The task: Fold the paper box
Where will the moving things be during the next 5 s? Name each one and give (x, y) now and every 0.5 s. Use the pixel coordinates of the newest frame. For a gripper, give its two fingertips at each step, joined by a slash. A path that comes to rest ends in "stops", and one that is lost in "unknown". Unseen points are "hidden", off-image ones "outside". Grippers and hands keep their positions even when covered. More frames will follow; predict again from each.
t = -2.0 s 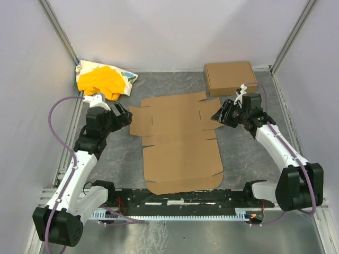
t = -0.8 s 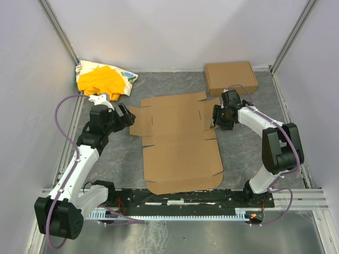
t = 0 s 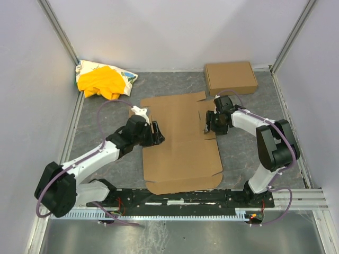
robot's left gripper: (152, 139)/(164, 138) (154, 148)/(165, 147) (158, 144)/(169, 144) (157, 145)/(168, 145) (145, 139)/(159, 137) (134, 150)/(147, 147) (138, 145)/(151, 142) (142, 141)/(153, 138) (147, 136)/(156, 133) (154, 138)/(163, 136) (159, 138)/(168, 136)
robot's right gripper: (205, 132)/(216, 134) (202, 131)/(213, 132) (194, 131)/(204, 132) (194, 133)/(204, 134) (199, 130)/(211, 130) (199, 132)/(209, 132) (203, 133)/(207, 133) stops

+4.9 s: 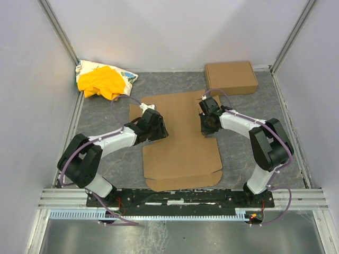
robot's left gripper: (159, 137)/(168, 134) (157, 136)/(166, 134) (147, 128)/(159, 126) (139, 126)/(151, 124) (145, 130)/(155, 128) (152, 131)/(161, 129) (157, 134)/(165, 132) (152, 128)/(163, 125) (125, 115)/(136, 109) (129, 116)/(139, 113) (130, 116)/(139, 113)
robot's right gripper: (203, 133)/(205, 133) (203, 133)/(206, 133) (204, 123)/(217, 123) (214, 120)/(220, 121) (209, 127)/(211, 127) (201, 129)/(203, 129) (199, 130)/(201, 131) (201, 126)/(206, 126) (225, 102)/(235, 105) (218, 107)/(228, 109) (216, 109)/(224, 111)

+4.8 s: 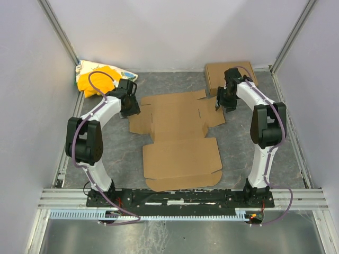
unfolded cardboard box blank: (179, 140) (178, 139) (178, 139) (177, 139) (179, 142) (174, 151) (174, 151) (175, 149) (175, 148) (175, 150) (179, 151)
robot's left gripper: (127, 117)/(137, 114) (139, 109)/(147, 107) (171, 126)/(178, 127) (183, 151)/(188, 152) (186, 155)/(191, 156) (184, 147)/(191, 148) (174, 104)/(193, 113) (161, 84)/(175, 97) (161, 88)/(170, 101) (161, 92)/(171, 105) (170, 105)/(170, 105)
robot's right gripper: (217, 109)/(226, 111) (218, 107)/(219, 108) (216, 105)/(216, 105) (218, 109)/(218, 109) (219, 121)/(219, 121) (219, 134)/(219, 134) (219, 133)/(219, 133) (217, 128)/(217, 128) (215, 130)/(215, 130) (216, 133)/(216, 133) (217, 132)/(219, 131)

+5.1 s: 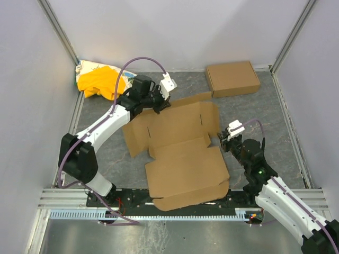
robot's left gripper: (170, 105)/(170, 105) (168, 100)/(168, 100) (175, 103)/(175, 103) (172, 116)/(172, 116) (173, 114)/(173, 114) (174, 113)/(174, 113) (175, 110)/(176, 112) (178, 110)/(179, 112) (179, 111)/(181, 113) (164, 98)/(172, 104) (141, 104)/(152, 113)
robot's right gripper: (217, 133)/(222, 131) (217, 121)/(232, 117) (214, 121)/(228, 116) (216, 117)/(228, 113) (209, 112)/(217, 109) (207, 113)/(212, 111) (207, 111)/(208, 111) (207, 111)/(208, 111) (205, 110)/(206, 110) (208, 111)/(208, 111) (208, 112)/(208, 112)

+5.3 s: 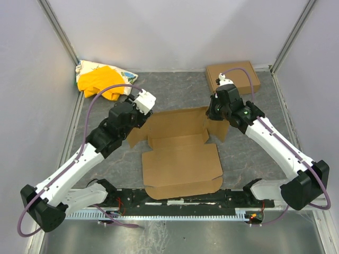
unfolded cardboard box blank: (181, 151) (181, 151) (175, 150) (179, 154) (181, 157) (181, 159) (181, 160) (181, 165) (182, 171) (184, 166) (185, 161)
robot's left gripper: (132, 103)/(144, 112) (134, 109)/(144, 118) (142, 116)/(143, 117) (149, 114)/(150, 114) (152, 122)/(157, 122) (151, 121)/(157, 121) (142, 118)/(150, 117) (150, 109)/(159, 110) (164, 110)/(172, 114) (170, 110)/(177, 116) (173, 110)/(180, 117)
robot's right gripper: (207, 112)/(207, 112) (207, 112)/(207, 112) (207, 113)/(207, 113) (207, 113)/(207, 113) (207, 115)/(207, 115) (208, 115)/(208, 115) (208, 115)/(208, 115) (208, 120)/(208, 120) (209, 126)/(209, 126) (212, 126)/(212, 126) (212, 116)/(213, 115)

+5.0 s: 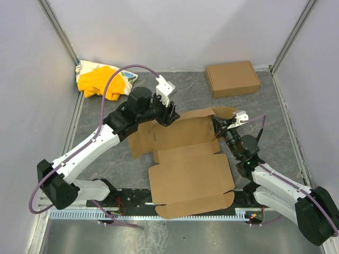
unfolded cardboard box blank: (185, 161) (186, 163) (187, 164) (188, 165) (189, 161) (184, 147) (181, 141) (181, 143) (183, 142) (184, 140) (185, 139)
robot's left gripper: (173, 110)/(180, 117) (174, 110)/(182, 117) (177, 117)/(184, 127) (168, 118)/(175, 127) (170, 120)/(171, 120) (162, 118)/(162, 118) (164, 118)/(164, 118) (168, 115)/(168, 115) (169, 112)/(170, 112) (168, 109)/(168, 109) (168, 109)/(168, 109)
robot's right gripper: (212, 116)/(213, 115) (213, 119)/(214, 119) (213, 121)/(214, 120) (214, 121)/(214, 121) (209, 122)/(215, 120) (220, 118)/(230, 117) (235, 110)/(247, 111) (221, 111)/(229, 111) (215, 110)/(222, 109) (217, 111)/(224, 110) (226, 122)/(227, 122)

